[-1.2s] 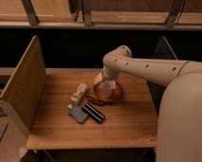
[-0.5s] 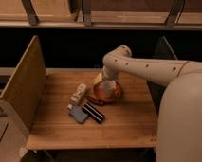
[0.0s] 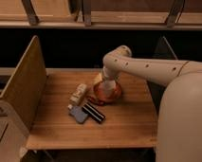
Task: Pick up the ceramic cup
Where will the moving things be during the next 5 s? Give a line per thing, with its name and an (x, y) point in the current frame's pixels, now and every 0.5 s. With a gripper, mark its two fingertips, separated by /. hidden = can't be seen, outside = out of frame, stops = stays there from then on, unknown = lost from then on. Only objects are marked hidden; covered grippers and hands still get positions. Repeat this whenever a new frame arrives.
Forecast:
white cup: (108, 88) (108, 88) (108, 88) (108, 89) (108, 89) (109, 90) (110, 90) (112, 90) (118, 84) (121, 88) (119, 102)
robot's right gripper: (95, 84)/(115, 80) (95, 84)/(115, 80) (95, 84)/(115, 80) (95, 84)/(114, 80) (92, 88)/(111, 84) (90, 91)/(108, 86) (94, 90)/(104, 88) (103, 88)/(105, 88) (111, 82)/(113, 82) (113, 83)/(114, 83) (112, 101)/(113, 101)

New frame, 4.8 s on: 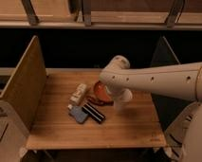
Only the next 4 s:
white cup: (122, 100) (116, 102) (113, 101) (115, 102) (115, 103) (116, 104) (116, 111) (117, 119) (117, 117)
robot's right gripper: (113, 96)/(114, 95) (106, 100)/(108, 99) (103, 98)/(105, 98) (104, 101)/(111, 99) (99, 102)/(116, 98) (99, 101)/(116, 97) (98, 100)/(115, 96) (96, 96)/(114, 93) (96, 96)/(113, 93)

